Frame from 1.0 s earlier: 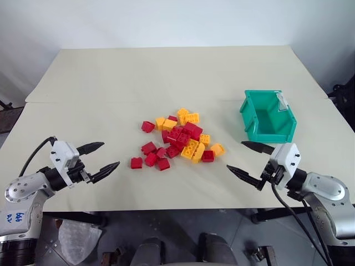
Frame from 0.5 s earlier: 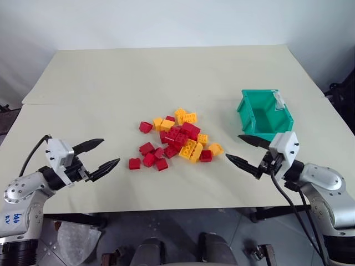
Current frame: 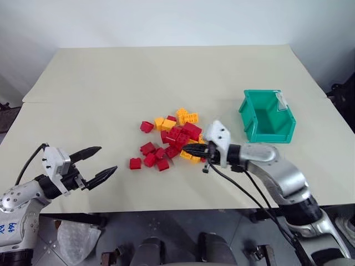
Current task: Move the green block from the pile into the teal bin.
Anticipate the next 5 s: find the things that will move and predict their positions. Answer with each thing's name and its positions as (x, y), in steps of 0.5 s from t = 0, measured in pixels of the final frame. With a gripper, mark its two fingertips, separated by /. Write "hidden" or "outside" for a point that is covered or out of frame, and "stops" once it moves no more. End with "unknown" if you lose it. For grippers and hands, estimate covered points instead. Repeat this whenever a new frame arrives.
green block: hidden hidden (177, 134) (177, 134) (177, 134) (177, 134) (177, 135) (177, 136) (177, 125) (207, 127) (209, 141)
small red block: (177, 144) (175, 144) (173, 143) (173, 143) (173, 144) (173, 144) (171, 145) (169, 145) (168, 135) (197, 134) (201, 148)
small red block: (189, 129) (196, 122) (203, 115) (205, 114) (205, 114) (205, 114) (204, 114) (204, 114) hidden (207, 114) (207, 114)
long yellow block: (189, 149) (188, 149) (186, 150) (187, 150) (188, 151) (189, 151) (187, 152) (183, 153) (186, 152) (186, 154) (182, 153)
left gripper: (101, 147)/(118, 167) (113, 143)/(129, 163) (125, 138)/(140, 159) (130, 135)/(145, 155) (131, 135)/(147, 155) (133, 136)/(149, 154) (132, 136)/(148, 154) (132, 136)/(148, 155) (135, 135)/(151, 154) (144, 131)/(159, 150) (145, 131)/(160, 150)
right gripper: (183, 146)/(182, 149) (176, 145)/(175, 147) (169, 143)/(169, 145) (170, 142)/(169, 147) (174, 134)/(171, 145) (178, 126)/(174, 144) (177, 129)/(173, 146) (176, 129)/(173, 146) (177, 120)/(173, 133) (209, 123)/(202, 135) (214, 138)/(206, 149)

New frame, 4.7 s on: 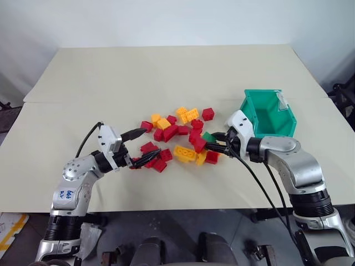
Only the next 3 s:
green block: (209, 139) (210, 142) (209, 143) (207, 143) (213, 145) (240, 131) (266, 117)
small red block: (199, 144) (203, 151) (205, 155) (198, 158) (186, 171) (182, 173) (178, 175)
long yellow block: (185, 154) (180, 153) stops
long yellow block: (202, 155) (201, 154) (199, 154) (196, 155) (193, 156) (192, 157) (191, 158)
left gripper: (147, 130)/(161, 149) (144, 131)/(159, 150) (143, 131)/(157, 151) (143, 131)/(158, 150) (145, 131)/(159, 151) (157, 124)/(171, 145) (169, 116)/(182, 140)
right gripper: (211, 135)/(203, 145) (216, 140)/(208, 151) (216, 140)/(209, 152) (208, 138)/(203, 148) (206, 135)/(202, 144) (234, 120)/(231, 126) (262, 104)/(260, 107)

